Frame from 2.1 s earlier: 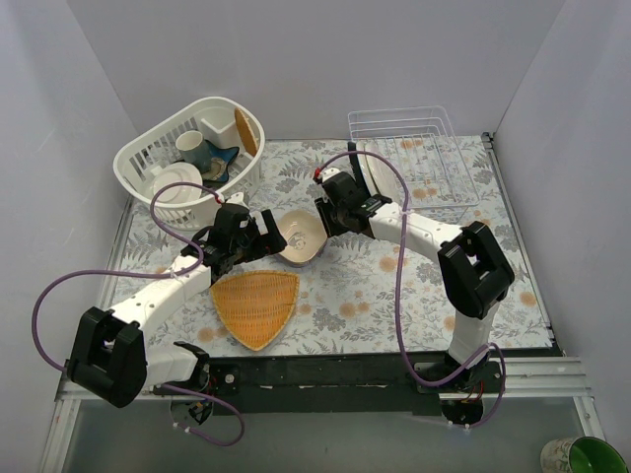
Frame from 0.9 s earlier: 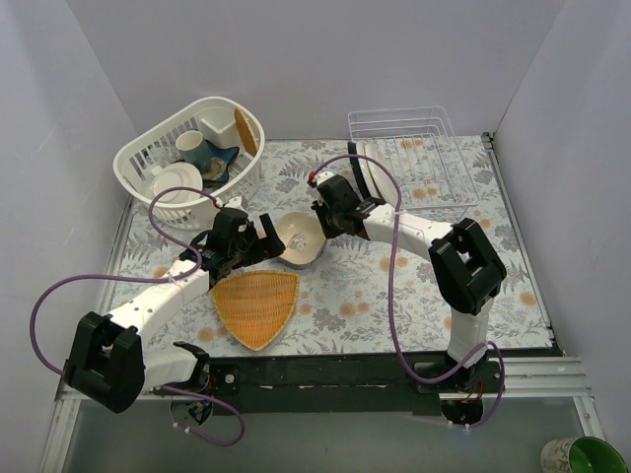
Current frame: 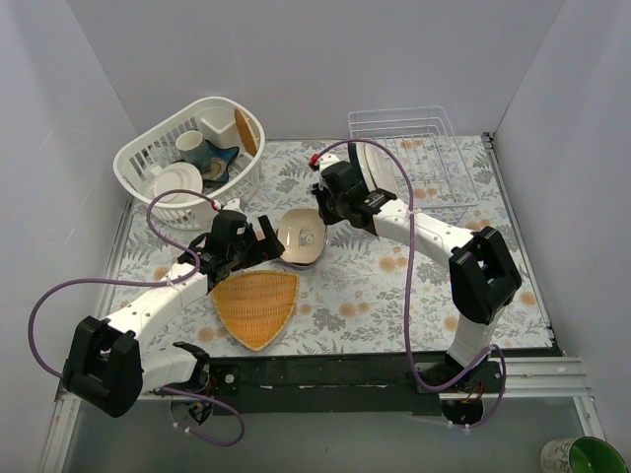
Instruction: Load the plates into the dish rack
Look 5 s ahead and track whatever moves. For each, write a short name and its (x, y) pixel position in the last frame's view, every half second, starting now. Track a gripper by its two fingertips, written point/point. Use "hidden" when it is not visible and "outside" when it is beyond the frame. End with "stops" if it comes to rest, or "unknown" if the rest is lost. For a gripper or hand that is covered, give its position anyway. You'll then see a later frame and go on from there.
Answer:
cream square plate: (302, 236) (307, 233) (305, 234) (306, 246) (301, 247) (300, 237) (298, 239) (296, 240) (298, 241) (302, 232) (309, 214)
green square plate: hidden (306, 236) (304, 237) (305, 249) stops
robot's left gripper: (253, 257)/(282, 247) (253, 258)/(282, 248) (256, 259)/(284, 249) (260, 264)/(284, 255) (262, 263)/(284, 255) (263, 262)/(284, 254) (275, 256)/(282, 253) (274, 255)/(276, 254) (277, 256)/(279, 255) (280, 248)/(282, 247) (274, 235)/(296, 222)
robot's right gripper: (320, 213)/(321, 213) (325, 209)/(325, 209) (327, 212)/(327, 212) (329, 227)/(329, 227) (325, 230)/(325, 230) (326, 218)/(326, 218) (323, 222)/(323, 222) (322, 226)/(324, 226) (319, 227)/(326, 226) (325, 229)/(325, 229) (334, 209)/(334, 209)

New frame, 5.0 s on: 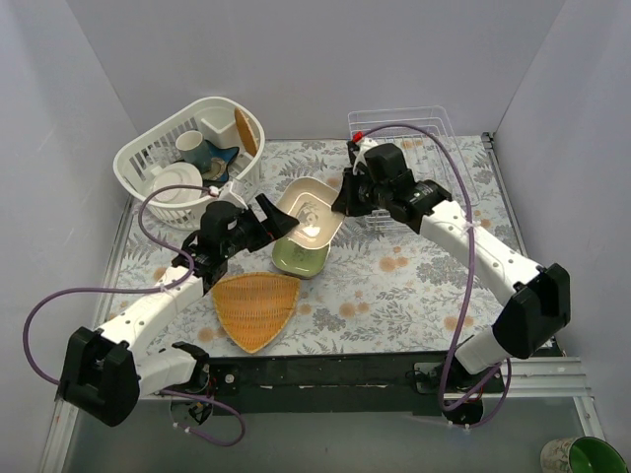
cream square plate: (310, 213) (316, 204) (311, 220) (306, 219) (305, 218) (314, 224) (321, 227) (335, 231) (343, 231) (345, 227) (347, 224)
robot's left gripper: (274, 232)/(296, 220) (275, 223)/(296, 212) (285, 225)/(288, 224) (281, 227)/(284, 225) (283, 228)/(285, 226) (293, 231)/(296, 230) (301, 231)/(303, 230) (324, 228)/(327, 228) (319, 230)/(322, 230) (324, 218)/(327, 218) (320, 217)/(332, 219)
robot's right gripper: (335, 206)/(335, 206) (344, 196)/(344, 196) (335, 215)/(335, 215) (346, 208)/(360, 206) (349, 214)/(359, 213) (354, 213)/(361, 209) (353, 215)/(358, 211) (352, 221)/(357, 219) (352, 223)/(356, 222) stops

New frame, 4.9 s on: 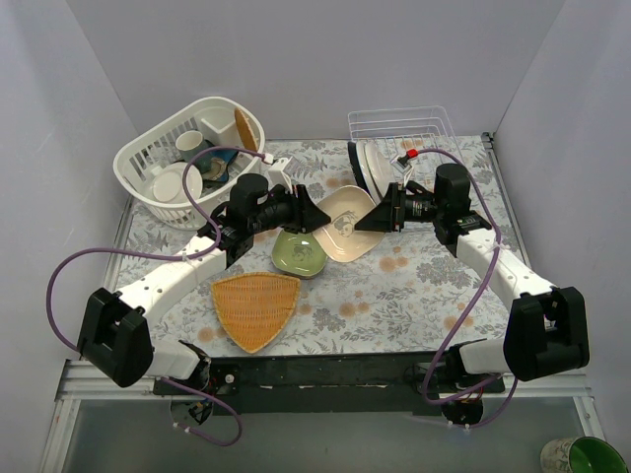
cream square plate: (347, 224) (349, 225) (350, 227) (352, 228) (373, 172) (394, 138) (402, 149) (400, 165) (392, 169) stops
robot's left gripper: (322, 217)/(330, 218) (314, 215)/(338, 219) (313, 213)/(338, 216) (316, 179)/(341, 183) (305, 187)/(330, 191) (295, 197)/(322, 198) (282, 202)/(312, 203) (280, 203)/(310, 204) (278, 205)/(308, 205) (275, 206)/(305, 206) (273, 207)/(304, 207)
robot's right gripper: (354, 225)/(355, 224) (354, 226)/(355, 225) (354, 227)/(356, 227) (356, 228)/(359, 228) (381, 175)/(386, 175) (416, 140)/(425, 140) (417, 149)/(424, 148) (418, 160)/(424, 158) (407, 165)/(413, 162) (407, 170)/(413, 167) (406, 175)/(412, 171)

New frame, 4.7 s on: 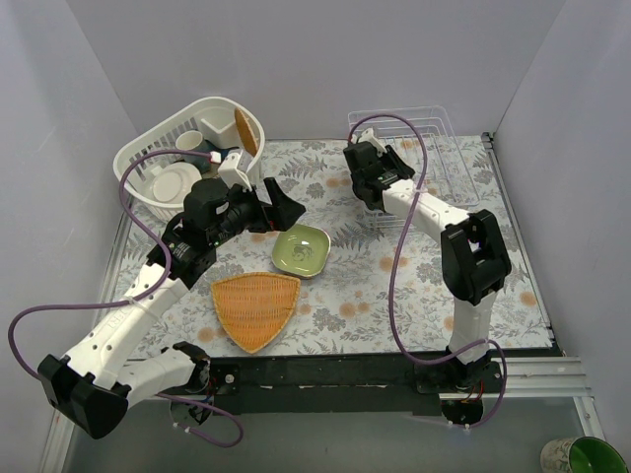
cream square plate: (388, 172) (388, 170) (388, 169) (389, 168) (390, 168) (392, 168) (390, 168) (397, 165) (403, 166) (409, 168) (408, 166)
robot's right gripper: (407, 174)/(413, 171) (405, 171)/(410, 168) (403, 167)/(409, 164) (403, 169)/(409, 166) (403, 175)/(414, 170) (402, 177)/(413, 172) (401, 175)/(409, 172) (411, 170)/(419, 167) (420, 166)/(428, 164) (433, 176)/(441, 174) (430, 177)/(439, 175)

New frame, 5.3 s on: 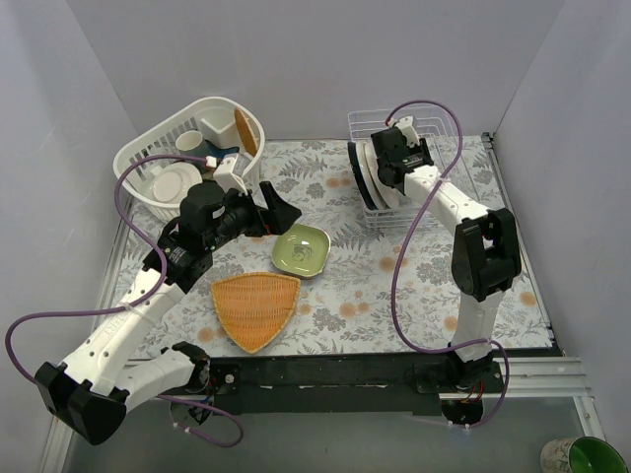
cream square plate: (407, 165) (393, 161) (389, 165) (386, 170) stops
robot's left gripper: (270, 211)/(300, 210) (269, 211)/(299, 210) (267, 212)/(298, 212) (267, 212)/(297, 212) (267, 212)/(298, 212) (267, 212)/(298, 212) (267, 212)/(297, 211) (266, 212)/(297, 211) (267, 212)/(297, 211) (265, 223)/(295, 220) (261, 242)/(290, 238)
robot's right gripper: (426, 173)/(435, 171) (406, 165)/(415, 162) (405, 177)/(413, 174) (405, 184)/(413, 181) (402, 187)/(412, 183) (396, 189)/(413, 182) (387, 186)/(406, 180) (379, 177)/(399, 171) (367, 170)/(388, 164) (365, 171)/(387, 165) (372, 196)/(394, 191)

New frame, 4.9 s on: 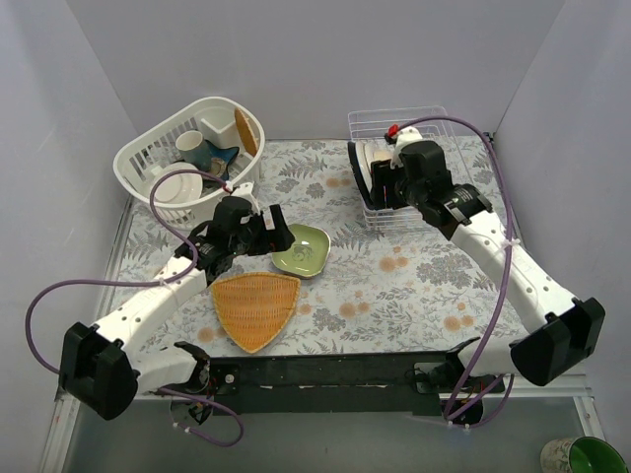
green square plate: (301, 249) (301, 249) (301, 249) (301, 249) (301, 248) (301, 246) (307, 241) (309, 238) (311, 237) stops
robot's left gripper: (262, 241)/(292, 237) (260, 248)/(279, 245) (265, 250)/(276, 249) (269, 252)/(275, 251) (271, 252)/(273, 251) (271, 252)/(273, 252) (277, 245)/(279, 245) (278, 243)/(280, 242) (280, 240)/(282, 240) stops
robot's right gripper: (371, 193)/(393, 188) (372, 211)/(394, 205) (372, 210)/(395, 205) (372, 210)/(395, 205) (373, 212)/(395, 207) (373, 215)/(395, 210) (373, 216)/(395, 211) (366, 219)/(389, 214) (343, 245)/(363, 244) (333, 245)/(351, 246) (330, 242)/(348, 244)

